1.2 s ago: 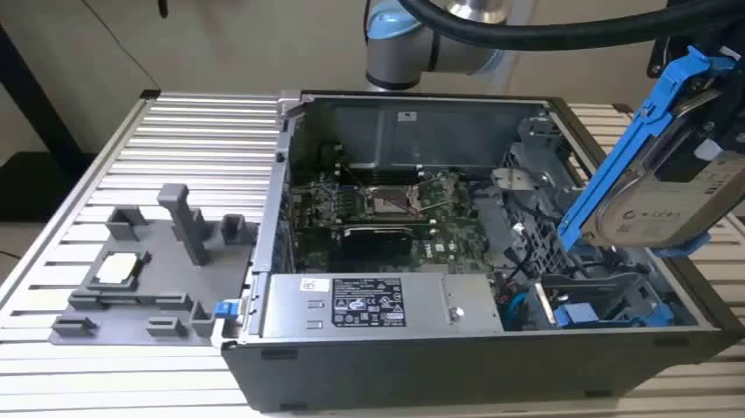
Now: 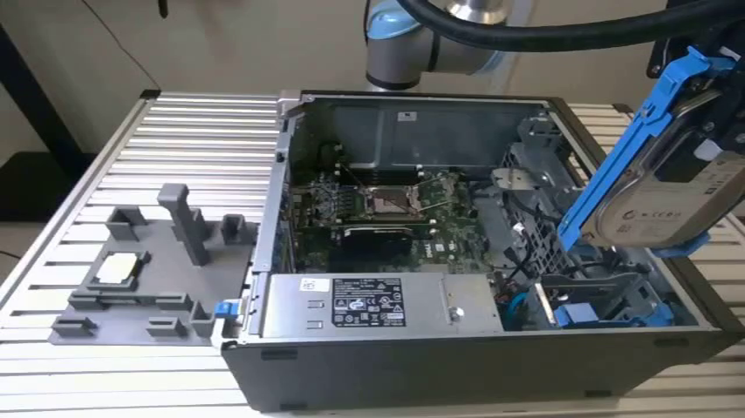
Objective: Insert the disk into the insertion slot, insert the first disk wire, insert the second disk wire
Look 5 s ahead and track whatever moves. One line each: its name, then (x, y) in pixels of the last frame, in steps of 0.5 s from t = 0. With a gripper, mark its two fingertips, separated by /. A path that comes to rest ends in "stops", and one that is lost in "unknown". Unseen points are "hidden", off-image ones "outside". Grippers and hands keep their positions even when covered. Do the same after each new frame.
hard disk in blue caddy: (686, 161) (682, 168) (679, 174) (675, 180) (671, 187) (668, 194) (667, 200) (666, 206) (664, 211) (662, 218) (657, 225)
gripper: (650, 155)/(670, 177) (647, 160)/(666, 182) (642, 168)/(661, 189) (640, 174)/(658, 195) (639, 179)/(657, 201) (638, 185)/(656, 207) (638, 190)/(655, 212) (638, 196)/(655, 217) (637, 201)/(654, 223) (635, 207)/(651, 228) (631, 213)/(647, 235)

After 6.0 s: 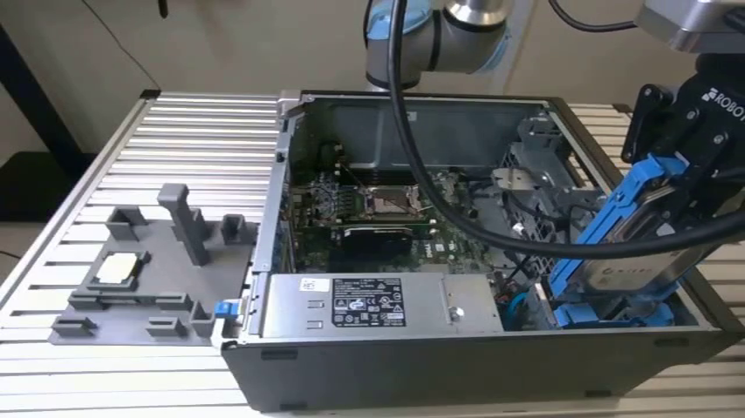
hard disk in blue caddy: (650, 235) (650, 235) (648, 236) (645, 237) (643, 240) (641, 242) (640, 245) (638, 249) (634, 253) (629, 255) (625, 257)
gripper: (625, 222)/(640, 244) (624, 222)/(640, 244) (624, 223)/(639, 245) (621, 223)/(635, 245) (618, 223)/(632, 245) (616, 226)/(630, 247) (617, 228)/(631, 250) (616, 232)/(629, 253) (612, 235)/(626, 256) (608, 235)/(620, 256) (603, 234)/(615, 256)

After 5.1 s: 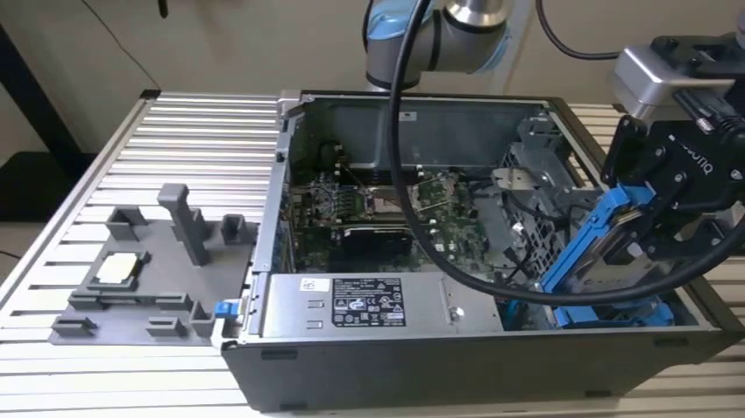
hard disk in blue caddy: (624, 258) (619, 264) (614, 271) (608, 277) (579, 315) stops
gripper: (603, 235)/(614, 256) (601, 236)/(613, 257) (601, 236)/(613, 257) (601, 237)/(613, 258) (599, 233)/(615, 261) (599, 233)/(615, 261) (602, 230)/(618, 258) (611, 228)/(628, 257) (625, 226)/(643, 253) (637, 221)/(656, 248) (635, 213)/(653, 240)

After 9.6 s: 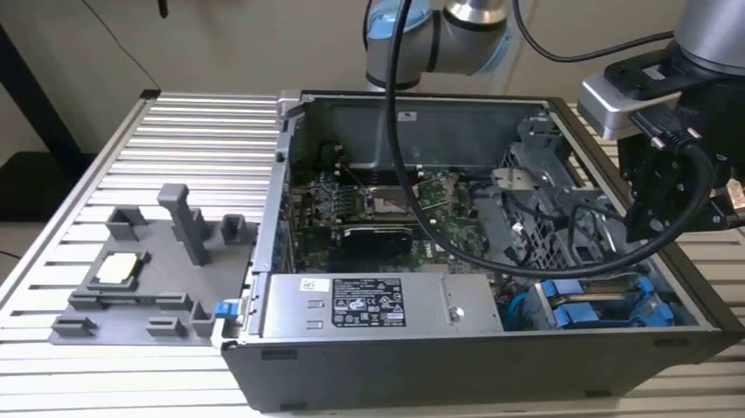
gripper: (636, 224)/(642, 232) (637, 227)/(643, 234) (640, 235)/(647, 243) (639, 241)/(646, 249) (634, 241)/(640, 249) (630, 241)/(636, 249) (625, 242)/(631, 250) (623, 245)/(629, 253) stops

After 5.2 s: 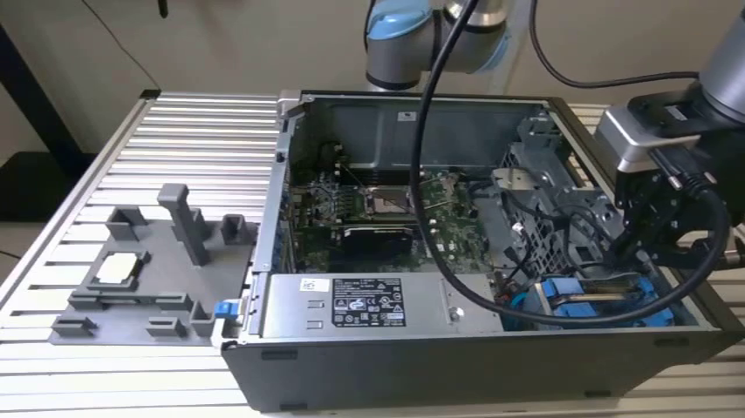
gripper: (621, 251)/(626, 260) (620, 255)/(625, 263) (620, 258)/(626, 266) (621, 261)/(627, 269) (623, 264)/(628, 272) stops

